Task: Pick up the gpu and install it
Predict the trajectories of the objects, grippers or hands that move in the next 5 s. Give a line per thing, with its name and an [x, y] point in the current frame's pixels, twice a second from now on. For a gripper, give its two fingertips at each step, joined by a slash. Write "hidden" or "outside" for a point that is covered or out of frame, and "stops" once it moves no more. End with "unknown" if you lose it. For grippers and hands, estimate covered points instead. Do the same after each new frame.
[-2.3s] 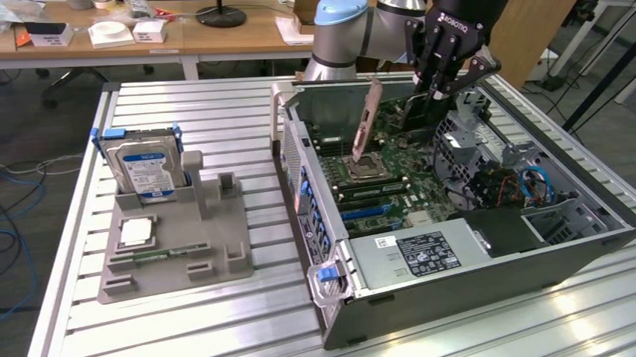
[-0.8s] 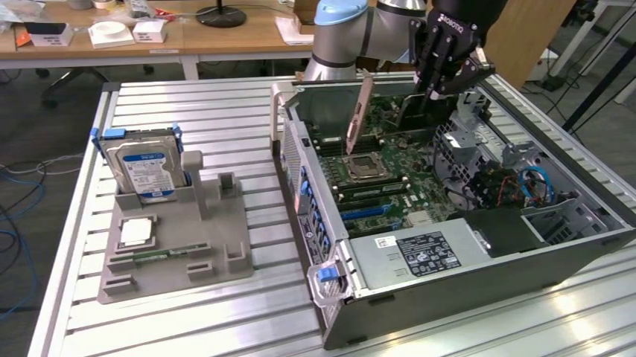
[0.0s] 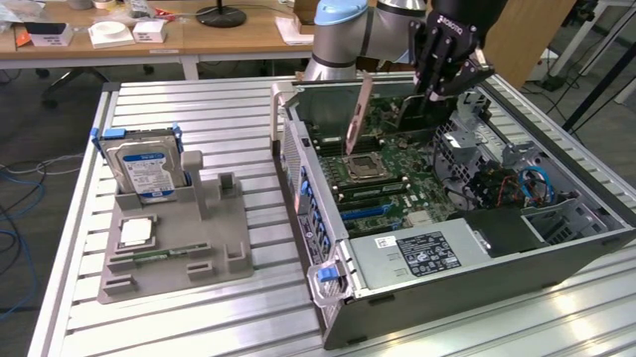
graphics card with metal bracket: [400, 113] [400, 114] [399, 115] [399, 116] [399, 117] [398, 118] [397, 119] [396, 120] [395, 122] [394, 125] [393, 127]
gripper: [416, 107]/[422, 114] [415, 108]/[422, 115] [415, 109]/[421, 116] [415, 110]/[421, 117] [414, 111]/[421, 118] [414, 112]/[420, 119] [413, 114]/[419, 121] [412, 116]/[418, 123] [411, 119]/[417, 126] [411, 121]/[416, 129] [410, 124]/[414, 131]

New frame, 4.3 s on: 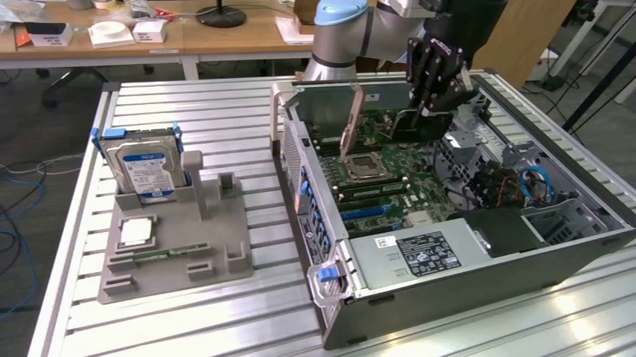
graphics card with metal bracket: [395, 124] [393, 126] [392, 129] [391, 131] [391, 134] [390, 136] [389, 138] [388, 140] stops
gripper: [411, 120]/[416, 128] [410, 123]/[415, 130] [409, 126]/[414, 133] [408, 128]/[413, 136] [407, 131]/[412, 138] [407, 133]/[411, 140] [406, 135]/[410, 143] [405, 137]/[409, 144] stops

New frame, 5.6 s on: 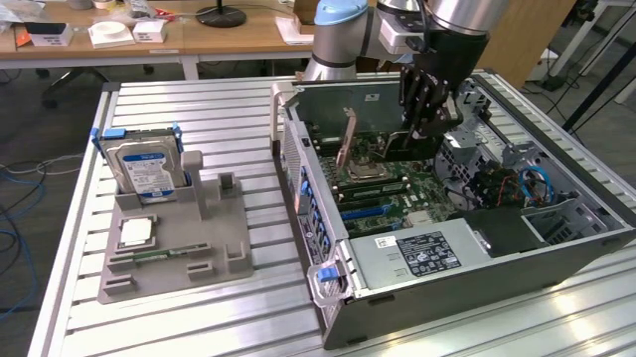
graphics card with metal bracket: [388, 145] [388, 145] [388, 145] [388, 145] [388, 145] [388, 146] [387, 149] [386, 152] [385, 155] [384, 158] [383, 160]
gripper: [404, 141]/[408, 148] [404, 141]/[408, 148] [404, 141]/[408, 148] [404, 141]/[408, 149] [404, 141]/[408, 149] [403, 142]/[408, 149] [402, 144]/[407, 151] [402, 147]/[406, 155] [401, 150]/[405, 157] [400, 153]/[404, 160] [399, 156]/[403, 163]

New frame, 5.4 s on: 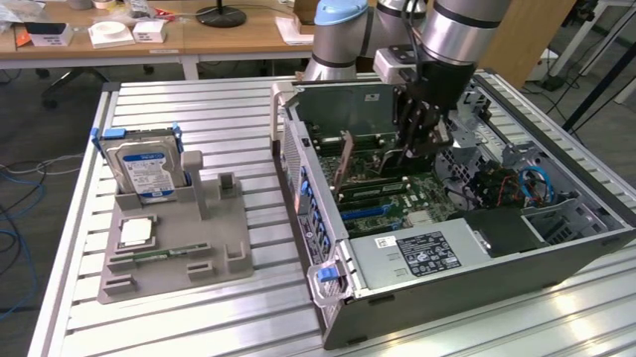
graphics card with metal bracket: [383, 163] [382, 165] [380, 168] [379, 170] [379, 172] [378, 174] [378, 176] [378, 177] [375, 180] [372, 183] [368, 186]
gripper: [398, 158]/[402, 165] [397, 160]/[401, 168] [396, 163]/[400, 171] [395, 166]/[399, 173] [394, 168]/[398, 175] [393, 169]/[397, 177] [393, 171]/[397, 178] [393, 172]/[397, 179] [393, 177]/[397, 185] [387, 182]/[391, 189] [385, 184]/[389, 191]

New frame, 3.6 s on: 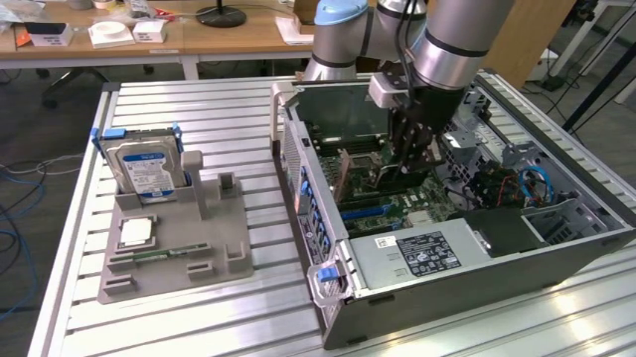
graphics card with metal bracket: [378, 178] [374, 181] [371, 184] [368, 187] [365, 189] [365, 190] [364, 191] [362, 193] [360, 196] [357, 198] [356, 199]
gripper: [393, 173]/[398, 180] [392, 178]/[397, 186] [386, 182]/[390, 190] [385, 184]/[389, 192] [382, 184]/[386, 191] [381, 184]/[385, 192] [381, 186]/[385, 193] [376, 188]/[380, 195] [374, 188]/[378, 196] [372, 193]/[376, 200] [371, 194]/[375, 202]

